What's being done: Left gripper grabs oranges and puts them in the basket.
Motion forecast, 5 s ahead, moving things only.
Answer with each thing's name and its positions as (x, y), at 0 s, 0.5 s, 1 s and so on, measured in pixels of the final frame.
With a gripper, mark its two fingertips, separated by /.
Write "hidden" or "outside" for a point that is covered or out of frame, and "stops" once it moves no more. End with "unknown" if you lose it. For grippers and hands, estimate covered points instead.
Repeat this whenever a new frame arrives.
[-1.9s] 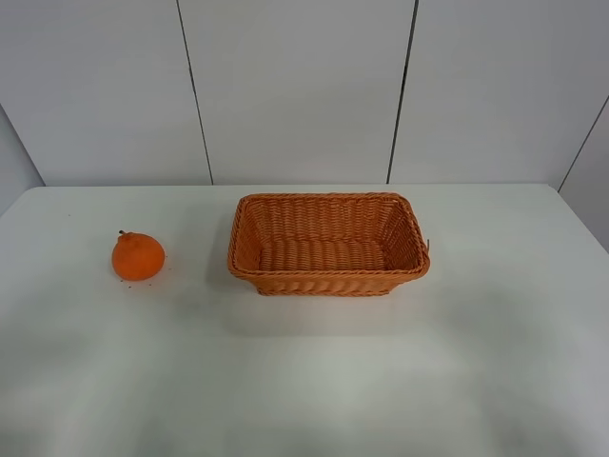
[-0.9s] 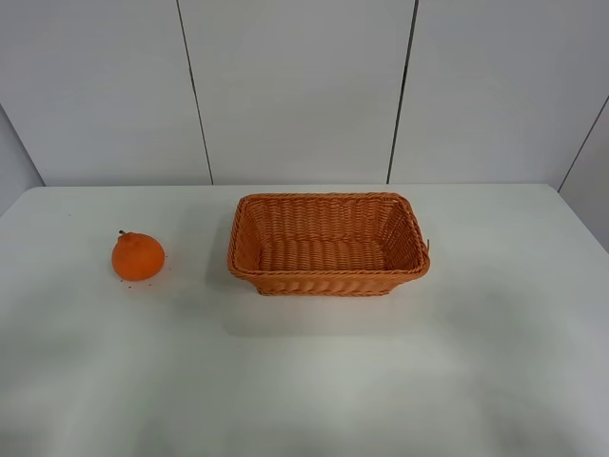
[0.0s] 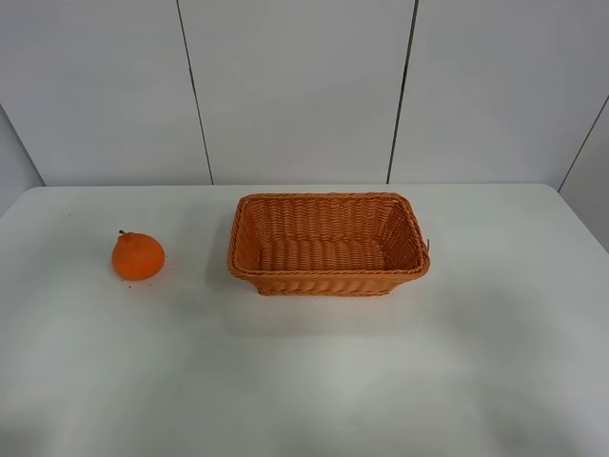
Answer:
orange: (138, 256) (138, 256) (138, 256) (138, 256) (137, 257) (131, 250) (112, 206) (182, 184) (257, 201) (300, 221) (319, 234)
left gripper: outside outside (131, 244)/(71, 239) (155, 256)/(105, 251) (143, 260)/(121, 248) (133, 252)/(118, 239) (115, 209)/(99, 195) (185, 187)/(172, 173) (258, 204)/(249, 191) (301, 224)/(294, 212) (320, 236)/(313, 225)

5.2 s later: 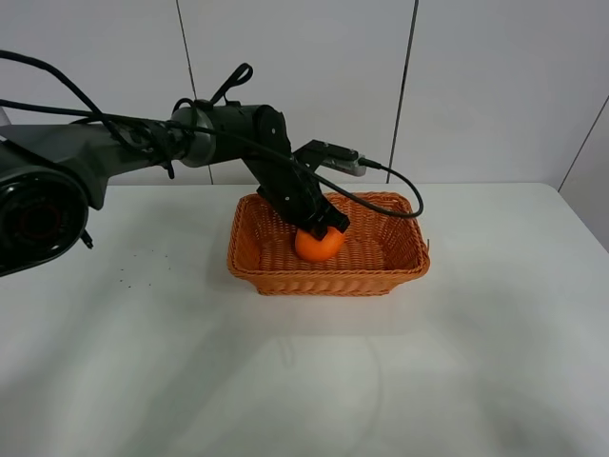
left gripper: (321, 239)/(313, 228) (330, 244)/(287, 223) (325, 239)/(279, 212) (261, 175)/(211, 151) (163, 128)/(118, 106) (38, 93)/(5, 74) (8, 85)/(0, 67) outside outside outside outside

